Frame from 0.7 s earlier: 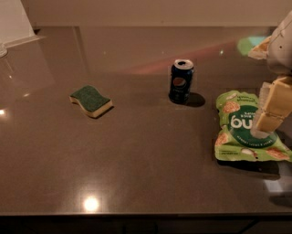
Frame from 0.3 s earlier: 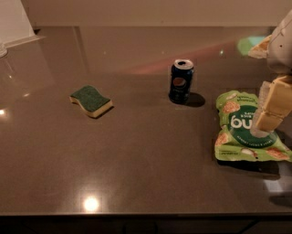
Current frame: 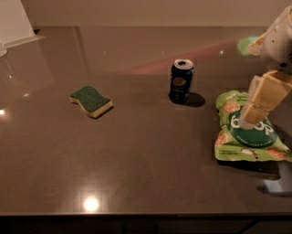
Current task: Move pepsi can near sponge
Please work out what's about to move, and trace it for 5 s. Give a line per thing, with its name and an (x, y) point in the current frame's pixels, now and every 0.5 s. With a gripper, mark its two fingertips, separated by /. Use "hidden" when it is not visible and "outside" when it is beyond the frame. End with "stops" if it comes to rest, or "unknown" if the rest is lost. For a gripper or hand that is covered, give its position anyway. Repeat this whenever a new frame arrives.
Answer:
blue pepsi can: (181, 81) (181, 81) (181, 81) (181, 81) (181, 81) (181, 81) (178, 78) (168, 72) (148, 62) (132, 65) (124, 72)
robot gripper: (243, 126)/(247, 50) (224, 105)/(240, 42) (204, 93)/(227, 40) (187, 87)/(210, 43) (175, 88)/(198, 50) (172, 84)/(185, 64) (169, 80)/(177, 65) (159, 73)/(168, 59) (139, 63)/(148, 49) (123, 66)/(132, 52) (115, 73)/(124, 59)

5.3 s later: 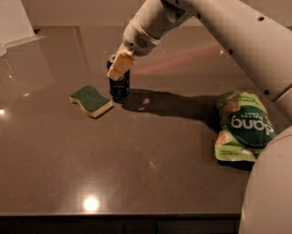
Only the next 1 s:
robot gripper: (110, 77)/(119, 63) (109, 81)/(119, 64) (108, 82)/(122, 58)

